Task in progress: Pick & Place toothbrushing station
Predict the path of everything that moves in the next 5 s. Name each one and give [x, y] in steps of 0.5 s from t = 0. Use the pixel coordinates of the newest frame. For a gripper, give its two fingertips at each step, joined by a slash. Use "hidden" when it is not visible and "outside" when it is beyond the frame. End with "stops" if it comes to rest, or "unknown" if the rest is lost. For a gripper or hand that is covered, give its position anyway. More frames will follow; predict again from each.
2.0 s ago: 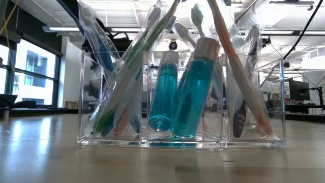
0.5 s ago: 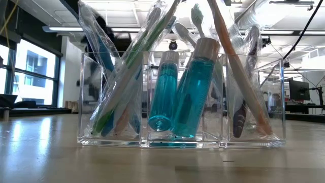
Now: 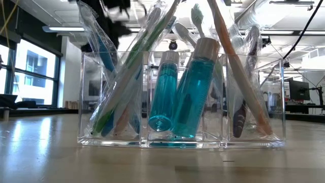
left gripper: [108, 61]/[113, 61] [116, 9]/[122, 6] outside outside outside outside outside outside outside outside outside

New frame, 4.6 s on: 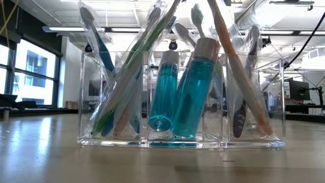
wrapped purple toothbrush: hidden hidden hidden hidden [251, 33] [246, 46] [244, 55] stops
right gripper: outside outside outside outside outside [221, 11]/[227, 15] [223, 8]/[227, 18] [231, 2]/[224, 15] outside outside outside

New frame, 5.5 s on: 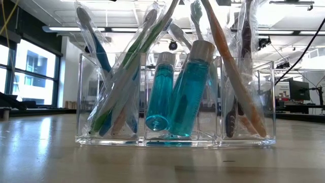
left gripper: outside [93, 15]/[96, 13] [83, 46]/[87, 45] [77, 47]/[86, 45] [71, 47]/[85, 46] [70, 51]/[87, 50] [76, 62]/[95, 60] [81, 72]/[103, 70] [87, 84]/[109, 82] [91, 98]/[114, 96] [96, 102]/[116, 100]

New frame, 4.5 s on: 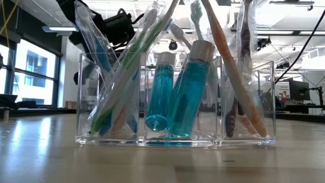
left gripper: [91, 98]/[114, 96] [96, 102]/[116, 100] [101, 106]/[117, 105] [108, 105]/[115, 105] [109, 79]/[114, 79] [110, 38]/[115, 37] [112, 12]/[116, 10] outside outside outside outside

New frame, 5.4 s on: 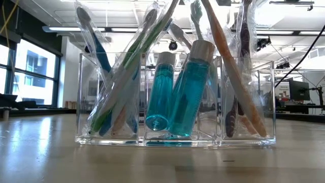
wrapped purple toothbrush: [245, 56] [245, 56] [245, 56] [244, 56] [242, 57] [239, 58] [236, 60] [234, 61] [233, 62] stops
wrapped blue toothbrush: hidden hidden hidden [278, 9] [262, 25] [248, 41] [248, 47] [248, 55] [247, 64] stops
right gripper: outside outside outside outside outside [220, 5]/[226, 11] [221, 11]/[225, 17] [222, 17]/[226, 24] [225, 23]/[229, 33] [226, 24]/[230, 33] [234, 14]/[227, 24]

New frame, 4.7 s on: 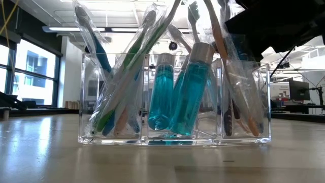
right gripper: [225, 23]/[230, 33] [240, 7]/[225, 18] outside outside outside [223, 84]/[238, 86] [207, 104]/[227, 106] [208, 108]/[216, 109] [226, 89]/[231, 90] [235, 49]/[240, 52] [245, 9]/[249, 13]

